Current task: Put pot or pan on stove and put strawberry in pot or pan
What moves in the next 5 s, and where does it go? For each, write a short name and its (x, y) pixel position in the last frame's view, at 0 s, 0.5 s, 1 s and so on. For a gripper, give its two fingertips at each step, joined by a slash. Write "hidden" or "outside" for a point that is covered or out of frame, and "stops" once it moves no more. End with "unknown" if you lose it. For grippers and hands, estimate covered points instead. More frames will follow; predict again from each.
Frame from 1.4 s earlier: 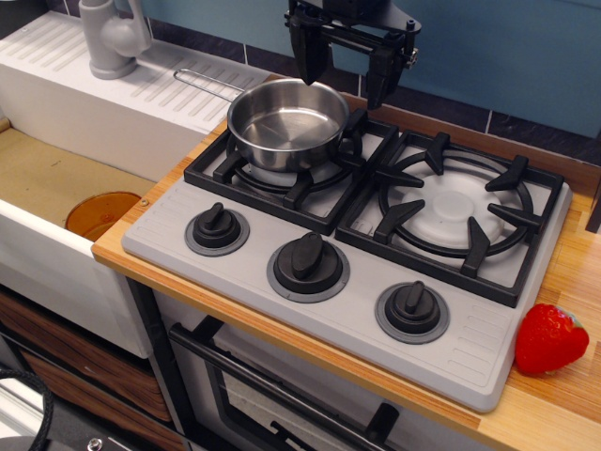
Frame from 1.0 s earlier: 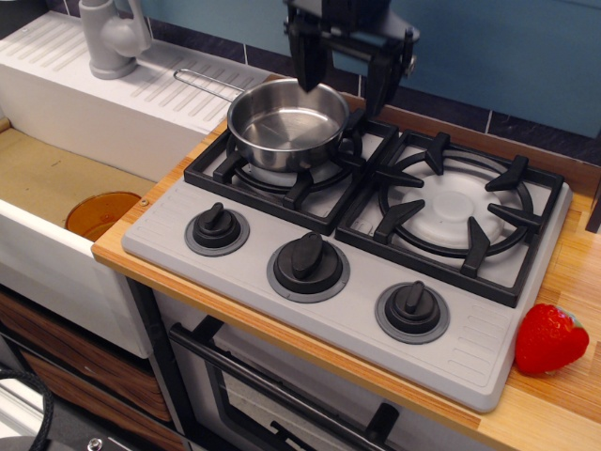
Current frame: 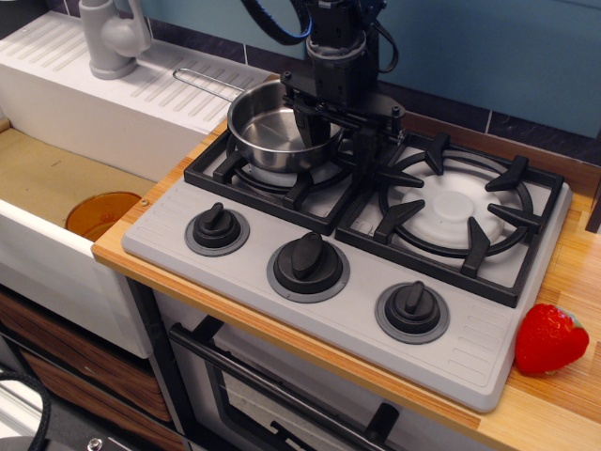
small steel saucepan: (287, 125) (290, 113) (292, 101) (329, 112) (390, 139) (450, 166) (481, 173) (457, 143) (447, 151) (452, 162) (454, 168)
black robot gripper: (316, 148)/(361, 175) (325, 136)/(357, 154) (335, 124)/(354, 134) (379, 137)/(394, 144) (446, 166)/(463, 175) (513, 195)/(533, 206) (539, 203)/(559, 213) (508, 171)/(526, 182) (488, 160)/(520, 178) (479, 150)/(547, 172) (478, 128)/(567, 154)

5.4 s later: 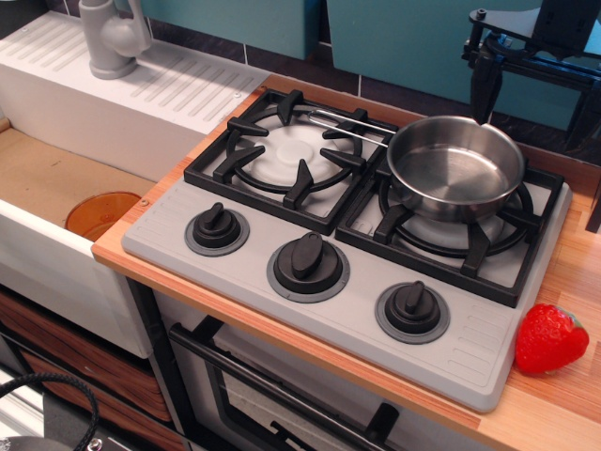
red toy strawberry: (549, 339) (549, 339) (549, 339) (549, 339) (549, 339) (547, 344) (545, 351) (547, 355) (560, 363) (558, 353) (563, 356)
black robot gripper: (480, 124)/(569, 150) (497, 193)/(589, 223) (520, 250)/(599, 282) (551, 289)/(599, 321) (543, 299)/(599, 329) (514, 301)/(592, 331) (490, 305)/(582, 333) (505, 323)/(595, 350) (528, 355)/(599, 378) (526, 371)/(599, 386) (527, 376)/(599, 394)

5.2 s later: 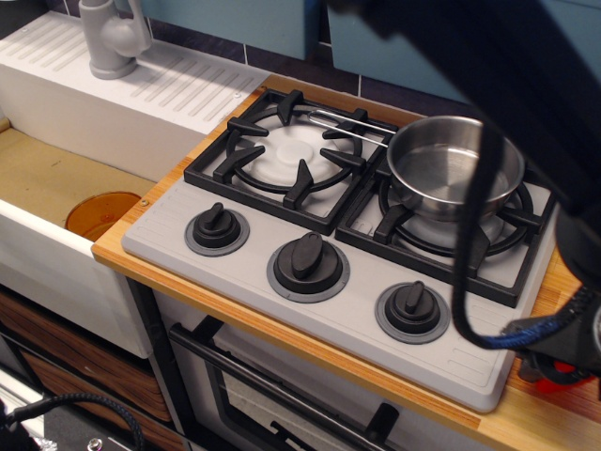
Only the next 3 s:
red toy strawberry: (565, 358) (563, 274) (508, 137) (440, 151) (446, 150) (440, 150) (438, 154)
black robot gripper: (528, 378)/(599, 397) (518, 293)/(591, 312) (460, 154)/(543, 171) (398, 129)/(476, 144) (405, 131)/(491, 150) (419, 132)/(508, 155) (376, 99)/(456, 118)

